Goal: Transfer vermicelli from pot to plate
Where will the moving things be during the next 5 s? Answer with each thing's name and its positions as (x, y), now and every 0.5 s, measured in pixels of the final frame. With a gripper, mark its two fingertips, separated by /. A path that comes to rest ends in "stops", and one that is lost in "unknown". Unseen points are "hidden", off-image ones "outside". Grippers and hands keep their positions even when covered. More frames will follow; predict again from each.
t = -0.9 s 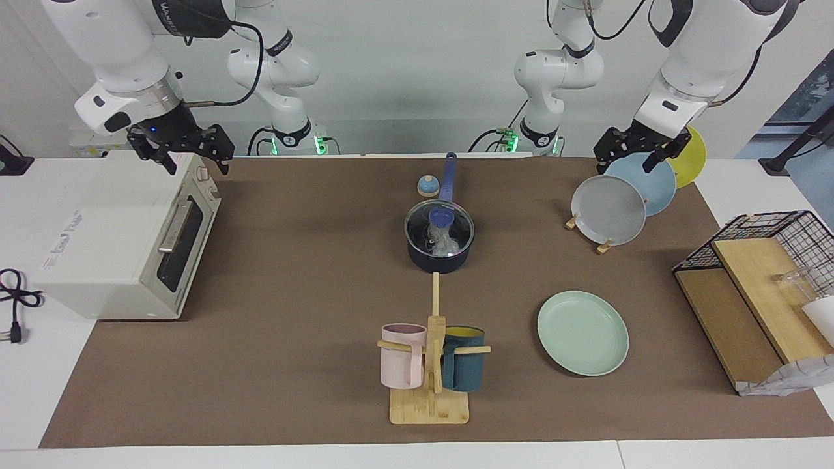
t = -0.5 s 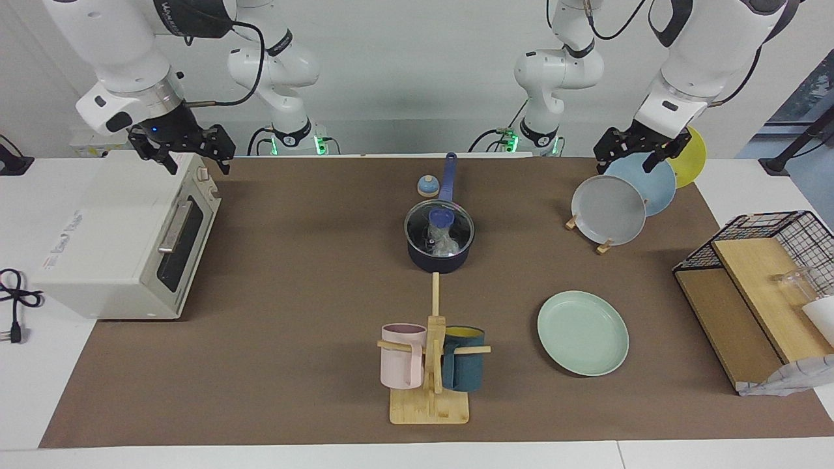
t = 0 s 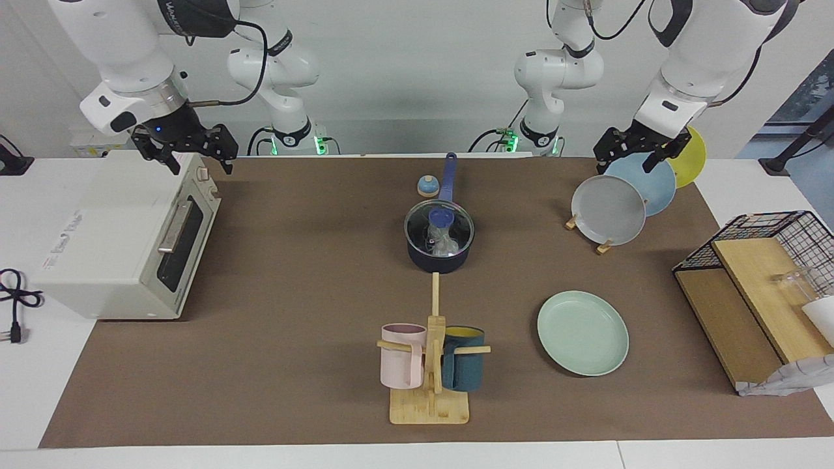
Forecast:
glass pot lid with blue knob: (439, 227) (439, 227) (439, 227) (439, 227) (439, 227) (439, 227) (439, 227) (439, 227) (439, 227) (430, 229) (400, 242)
robot's left gripper: (603, 171)/(646, 169) (603, 171)/(646, 169) (603, 171)/(646, 169) (603, 171)/(646, 169) (603, 171)/(646, 169) (603, 171)/(646, 169) (603, 171)/(646, 169) (603, 171)/(646, 169) (603, 171)/(646, 169) (603, 171)/(646, 169) (577, 176)/(620, 174)
robot's right gripper: (184, 173)/(233, 172) (251, 172)/(298, 170) (341, 191)/(384, 191) (383, 197)/(424, 196) (420, 197)/(459, 195) (422, 215)/(459, 213) (421, 219)/(454, 217) (426, 217)/(454, 215) (428, 218)/(452, 216) (427, 213)/(452, 212) (360, 244)/(388, 241)

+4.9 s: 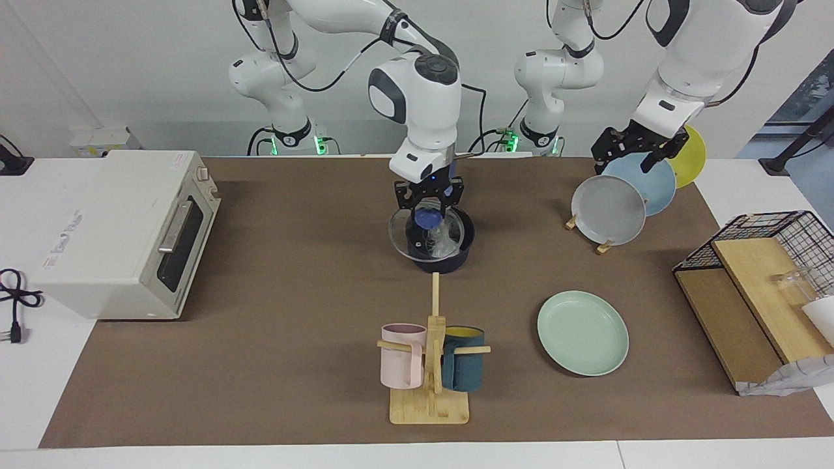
glass pot lid with blue knob: (426, 231) (307, 280) (276, 285) stops
white vermicelli bundle: (443, 238) (443, 238) (443, 238) (443, 238) (443, 238) (442, 241) (449, 236) (524, 234) (582, 272) (586, 315) (585, 332)
robot's left gripper: (591, 174)/(634, 172) (493, 195)/(532, 191) (434, 227)/(469, 224) (429, 231)/(462, 228) (422, 235)/(455, 234) (432, 238)/(443, 238) (443, 228)/(448, 228) (513, 210)/(519, 210) (587, 254)/(593, 254) (583, 304)/(588, 304) (582, 313)/(590, 313)
robot's right gripper: (379, 236)/(406, 233) (287, 268)/(316, 264) (253, 276)/(280, 273) (252, 276)/(278, 274) (235, 266)/(276, 262) (204, 207)/(251, 205) (189, 186)/(237, 185) (187, 187)/(236, 186) (184, 183)/(233, 182) stops

